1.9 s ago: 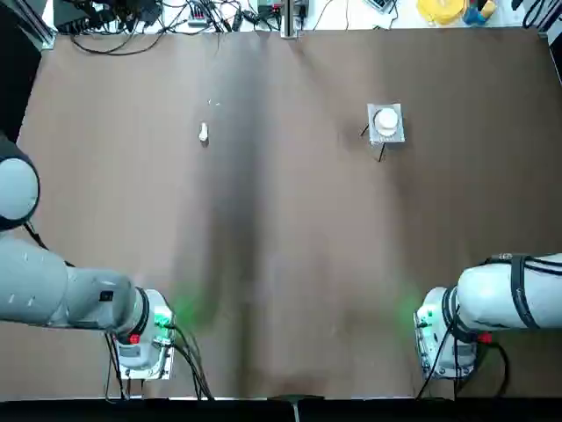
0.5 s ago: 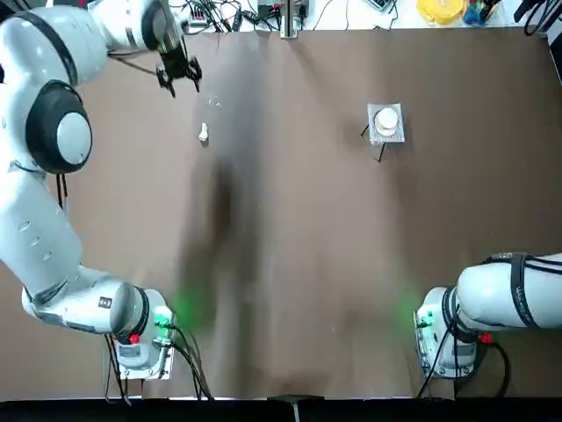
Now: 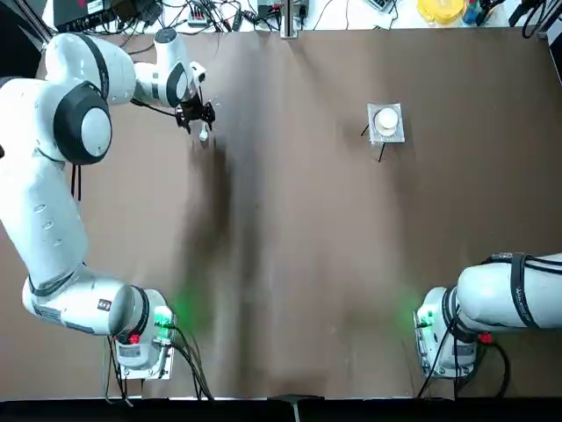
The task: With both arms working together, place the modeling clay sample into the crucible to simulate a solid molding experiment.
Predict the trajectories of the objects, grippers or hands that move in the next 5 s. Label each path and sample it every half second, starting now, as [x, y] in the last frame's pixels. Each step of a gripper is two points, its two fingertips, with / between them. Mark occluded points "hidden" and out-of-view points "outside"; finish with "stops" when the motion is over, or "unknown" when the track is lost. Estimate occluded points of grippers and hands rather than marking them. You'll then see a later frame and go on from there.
white modeling clay piece: [204, 133] [204, 133] [204, 133] [203, 134] [202, 132] [212, 109] [222, 86] [238, 69] [266, 64] [283, 62] [294, 56]
left gripper: [190, 134]/[212, 130] [197, 139]/[213, 137] [199, 142]/[212, 140] [201, 141]/[209, 140] [201, 141]/[209, 139] [211, 119]/[220, 116] [221, 96]/[230, 93] [238, 81]/[246, 76] [266, 78]/[274, 72] [283, 77]/[292, 69] [295, 70]/[303, 61]
right gripper: [481, 25]/[512, 26] [480, 29]/[510, 26] [473, 33]/[506, 33] [470, 40]/[502, 40] [467, 44]/[499, 43] [461, 45]/[493, 43] [455, 45]/[488, 44] [451, 44]/[483, 43] [449, 41]/[481, 40] [429, 62]/[448, 63] [411, 89]/[422, 91]

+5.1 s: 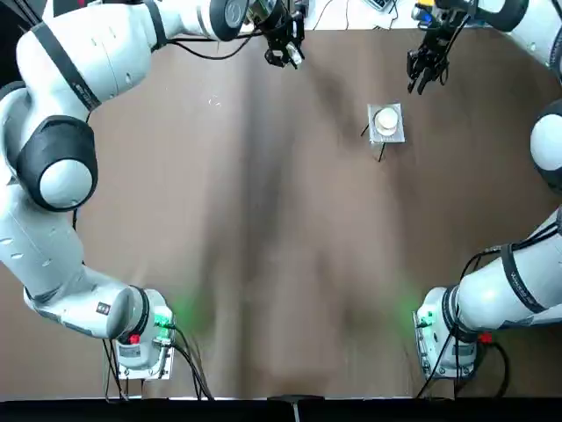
white modeling clay piece: [295, 55] [299, 58] [300, 58] [300, 58] [300, 58] [300, 58] [300, 57] [299, 55] [299, 59] [301, 64] [304, 70]
white ceramic crucible: [386, 119] [386, 119] [386, 119] [386, 119] [386, 119] [386, 118] [380, 108] [350, 101] [322, 90] [313, 85] [311, 82]
left gripper: [296, 69]/[304, 60] [300, 71]/[308, 62] [302, 72]/[310, 62] [302, 72]/[310, 62] [302, 72]/[310, 62] [302, 72]/[310, 62] [301, 70]/[309, 60] [301, 69]/[309, 60] [302, 72]/[309, 63] [303, 77]/[311, 67] [305, 82]/[313, 73]
right gripper: [409, 92]/[419, 94] [399, 105]/[408, 108] [394, 112]/[403, 114] [393, 116]/[399, 119] [393, 119]/[398, 120] [393, 117]/[396, 119] [387, 107]/[390, 108] [358, 101]/[361, 103] [329, 92]/[332, 95] [319, 87]/[322, 90] [317, 84]/[319, 87]

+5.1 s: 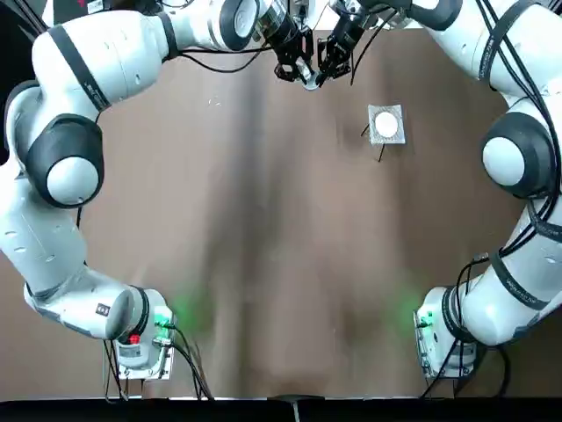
white modeling clay piece: [305, 71] [306, 77] [307, 84] [307, 83] [313, 81] [338, 80] [375, 96] [385, 104] [389, 111] [387, 117] [386, 118]
white ceramic crucible: [311, 81] [309, 83] [307, 85] [307, 84] [314, 82] [339, 82] [375, 98] [385, 107] [389, 114] [387, 119] [386, 119]
left gripper: [306, 84]/[313, 75] [304, 89]/[315, 79] [303, 95]/[316, 83] [291, 89]/[312, 69] [257, 71]/[281, 48] [212, 69]/[239, 61] [183, 66]/[211, 67] [150, 47]/[181, 48] [125, 34]/[158, 33] [125, 40]/[156, 40] [127, 41]/[159, 41]
right gripper: [316, 84]/[319, 86] [315, 86]/[318, 89] [314, 89]/[317, 91] [314, 89]/[317, 91] [321, 87]/[323, 89] [347, 84]/[350, 86] [383, 99]/[386, 101] [393, 106]/[396, 109] [397, 112]/[399, 115] [395, 116]/[398, 119] [393, 117]/[400, 121]

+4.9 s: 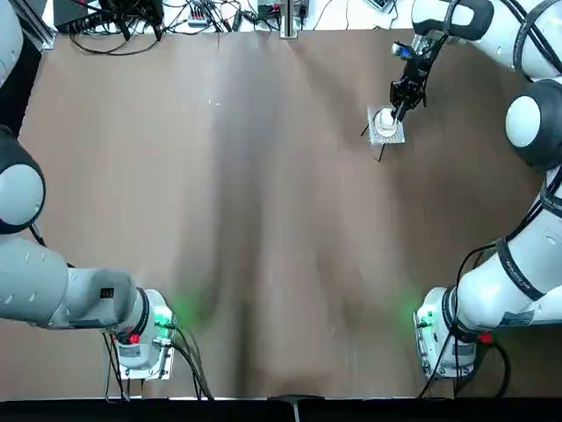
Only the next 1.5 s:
right gripper: [393, 118]/[400, 121] [393, 115]/[401, 118] [400, 90]/[412, 92] [408, 65]/[425, 65]

